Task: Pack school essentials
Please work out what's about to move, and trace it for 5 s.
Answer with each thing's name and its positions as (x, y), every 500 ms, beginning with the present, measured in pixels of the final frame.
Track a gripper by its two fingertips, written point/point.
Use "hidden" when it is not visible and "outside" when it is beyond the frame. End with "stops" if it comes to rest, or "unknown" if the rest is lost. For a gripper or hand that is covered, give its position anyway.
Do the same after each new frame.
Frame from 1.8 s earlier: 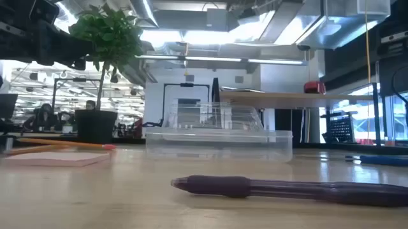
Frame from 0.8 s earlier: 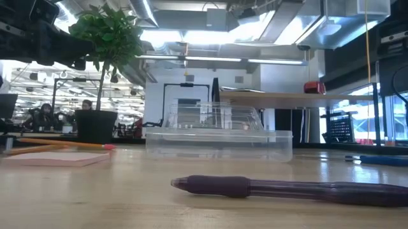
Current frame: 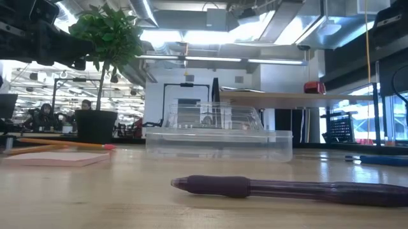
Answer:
robot's left gripper: (94, 47)/(94, 47) (94, 46)/(94, 46) (94, 46)/(94, 46) (94, 46)/(94, 46) (85, 17)/(85, 17) outside outside outside outside outside outside
robot's right gripper: outside outside outside outside outside (389, 2)/(389, 2) outside outside outside outside outside

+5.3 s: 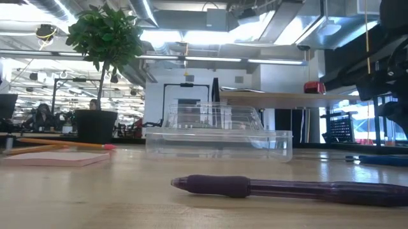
blue-handled screwdriver: (363, 159) (362, 157) (362, 156) (359, 150) (348, 127) (337, 103) (309, 102) (270, 116) (231, 130) (223, 139) (222, 148)
robot's right gripper: outside outside outside outside outside outside (329, 65)/(328, 66) (260, 81)/(260, 82) (258, 132)/(258, 132) (263, 158)/(262, 158) (260, 157)/(257, 157)

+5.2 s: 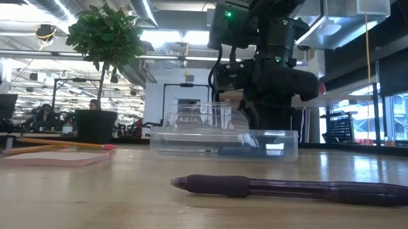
robot's right gripper: (261, 158)/(256, 157) (258, 140)/(254, 140) (247, 76)/(243, 79) outside outside outside outside outside outside stops

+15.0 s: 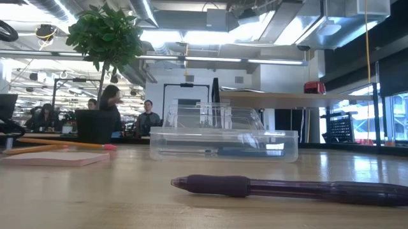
green and yellow crayon box: hidden hidden hidden hidden hidden (111, 31) (166, 54) (198, 76) (201, 101) (199, 122) (197, 126)
robot's left gripper: outside outside outside outside outside (105, 52)/(91, 24) (177, 71)/(175, 63) (201, 82)/(200, 78) (205, 111)/(204, 114) (201, 128)/(197, 134) (201, 131)/(197, 137)

